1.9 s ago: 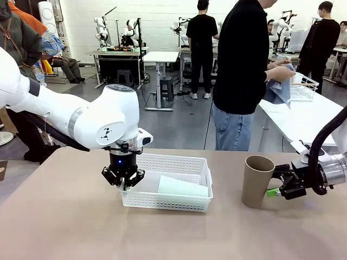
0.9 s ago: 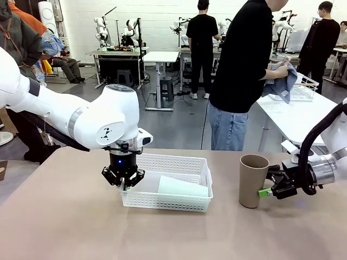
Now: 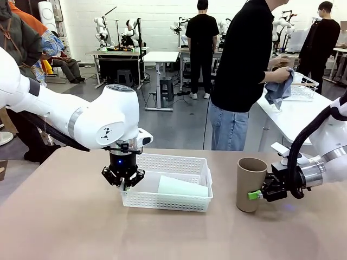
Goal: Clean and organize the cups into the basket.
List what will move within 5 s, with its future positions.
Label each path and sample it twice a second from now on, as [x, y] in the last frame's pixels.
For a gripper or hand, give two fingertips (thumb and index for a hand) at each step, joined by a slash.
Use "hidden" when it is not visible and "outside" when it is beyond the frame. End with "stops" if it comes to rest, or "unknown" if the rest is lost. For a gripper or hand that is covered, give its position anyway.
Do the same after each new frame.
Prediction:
brown cup: [251, 185] [253, 180] [273, 132] [279, 118] [259, 113] [235, 120] [211, 136] [187, 151] [186, 157] [185, 163] [181, 165]
brown cup: [281, 66] [290, 62] hidden hidden hidden hidden hidden hidden hidden hidden hidden
blue cloth: [279, 87] [286, 74] [289, 65] [289, 67] [290, 68] [291, 73] [291, 81] [292, 90] [289, 90] [287, 89] hidden
hand on the right: [288, 67]/[291, 73] [283, 60]/[287, 65] [289, 54]/[291, 61] [288, 57]/[291, 62] [285, 64]/[289, 68] outside outside outside outside outside outside
robot's right gripper: [242, 186]/[247, 195] [242, 182]/[249, 194] [265, 133]/[268, 143] [273, 121]/[273, 128] [267, 120]/[268, 128] [219, 125]/[218, 132] [196, 143]/[198, 148] [188, 156]/[191, 162] [185, 163]/[189, 169] [186, 167]/[189, 175] [182, 169]/[184, 177]

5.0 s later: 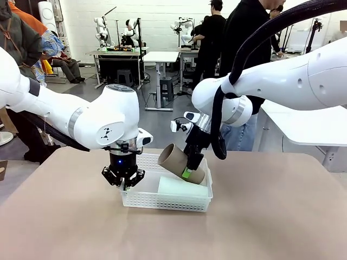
brown cup: [181, 165] [179, 171] stops
brown cup: hidden hidden hidden hidden [285, 71] [282, 67] [282, 73] [295, 101] [289, 133] [277, 164] [270, 183]
blue cloth: hidden hidden [291, 89] [292, 87] [292, 89] [285, 82] [290, 82] [288, 88] [288, 89] [288, 89] [284, 86]
hand on the right: outside outside [286, 71]/[291, 75] outside [299, 67]/[307, 74] [295, 55]/[301, 61] [293, 62]/[300, 67] [302, 90]/[311, 98] [305, 108]/[316, 114] [306, 121]/[319, 125] [299, 115]/[311, 118]
hand on the left: outside outside outside outside [278, 66]/[283, 66] outside [279, 64]/[285, 63] [287, 70]/[294, 73] [290, 71]/[296, 75] [290, 70]/[296, 75] [285, 69]/[291, 72]
robot's right gripper: [182, 169]/[184, 177] [182, 167]/[184, 177] [184, 161]/[186, 171] [221, 118]/[225, 130] [287, 127]/[299, 142] [319, 149]/[330, 166] [316, 163]/[327, 179] stops

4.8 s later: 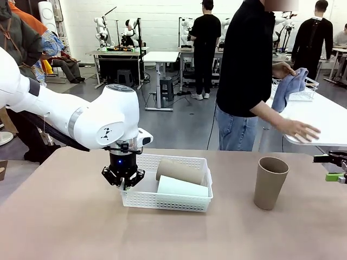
brown cup: [270, 183] [270, 183] [270, 183] [269, 183] [266, 185] [265, 185] [266, 172] [267, 149] [267, 126] [268, 117] [268, 118]
blue cloth: [288, 88] [278, 83] [268, 80] [271, 82] [278, 84] [284, 86] hidden hidden hidden hidden hidden
hand on the right: [306, 129]/[320, 132] [287, 95]/[296, 99] [271, 67]/[277, 72] [275, 68]/[281, 73] [286, 71]/[291, 74] [303, 62]/[307, 65] outside outside outside outside outside
hand on the left: [290, 70]/[297, 75] [277, 67]/[284, 68] [267, 64]/[273, 63] [272, 65]/[278, 65] [282, 65]/[288, 66] [287, 64]/[294, 65] outside outside outside outside outside
robot's right gripper: [316, 161]/[327, 177] [308, 165]/[319, 182] [285, 177]/[293, 194] [280, 181]/[289, 198] [267, 189]/[277, 205] [256, 190]/[267, 207] [253, 198]/[255, 201] [252, 188]/[261, 201] [255, 141]/[263, 149] [255, 129]/[261, 136] [255, 129]/[261, 135]

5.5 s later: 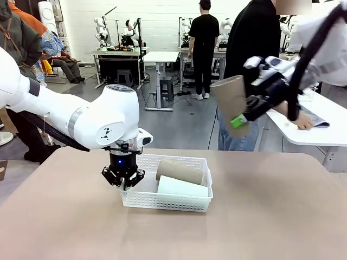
brown cup: [232, 106] [202, 126] [192, 141] [188, 150] [186, 158] [188, 162] [188, 164] [185, 169] stops
blue cloth: [310, 116] [307, 115] [305, 114] [303, 116] [305, 117] [310, 117] [316, 117] stops
hand on the right: [306, 118]/[313, 125] [301, 111]/[308, 116] [304, 110]/[311, 114] [314, 107]/[321, 112] [317, 110]/[323, 115] [310, 112]/[316, 117] [302, 109]/[307, 114] [252, 138]/[258, 141] [255, 138]/[261, 140] [247, 139]/[255, 142] [254, 141]/[262, 143]
hand on the left: outside [284, 98]/[288, 102] [291, 97]/[297, 101] [297, 97]/[304, 102] outside outside [289, 103]/[297, 103] outside outside outside outside
robot's right gripper: [228, 121]/[230, 126] [208, 146]/[208, 148] [200, 153]/[202, 156] [195, 161]/[198, 167] [193, 167]/[196, 175] [195, 170]/[198, 178] [195, 172]/[198, 181] [195, 172]/[200, 182] [194, 165]/[198, 175] [219, 119]/[223, 127] [258, 127]/[268, 136]

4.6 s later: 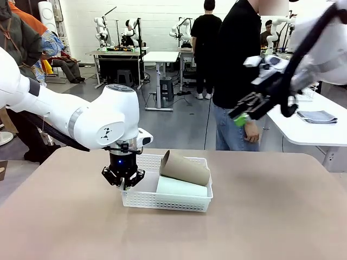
brown cup: [185, 168] [185, 168] [185, 168] [185, 168] [185, 168] [185, 168] [185, 168] [185, 168] [185, 168] [182, 168] [167, 166]
mint green cup: [182, 190] [182, 190] [182, 190] [182, 190] [182, 190] [182, 190] [182, 190] [182, 190] [182, 190] [179, 190] [163, 187]
white plastic basket: [166, 183] [166, 183] [166, 183] [166, 183] [166, 183] [166, 183] [166, 183] [166, 183] [166, 183] [163, 183] [148, 180]
hand on the right: [247, 139]/[254, 142] [256, 141]/[264, 143] [257, 144]/[264, 147] [257, 147]/[265, 150] stops
robot's right gripper: [229, 117]/[234, 124] [261, 130]/[271, 139] [261, 130]/[271, 140] [261, 130]/[271, 140] [261, 130]/[271, 140] [293, 122]/[304, 120] outside outside outside outside outside

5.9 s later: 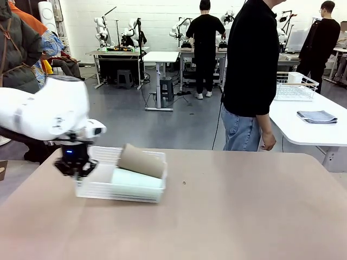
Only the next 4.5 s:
brown cup: [141, 161] [120, 163] [99, 165] [94, 166] [93, 168] stops
mint green cup: [136, 183] [114, 186] [91, 188] [86, 189] [85, 192] stops
white plastic basket: [121, 175] [99, 177] [78, 179] [73, 181] [73, 183] stops
robot's left gripper: [86, 185]/[85, 185] [32, 188]/[30, 187] [28, 188]/[26, 188] [29, 191]/[27, 191] [39, 192]/[18, 188] [38, 189]/[12, 185] [34, 184]/[7, 180] [33, 178]/[4, 176] [19, 182]/outside [11, 181]/outside

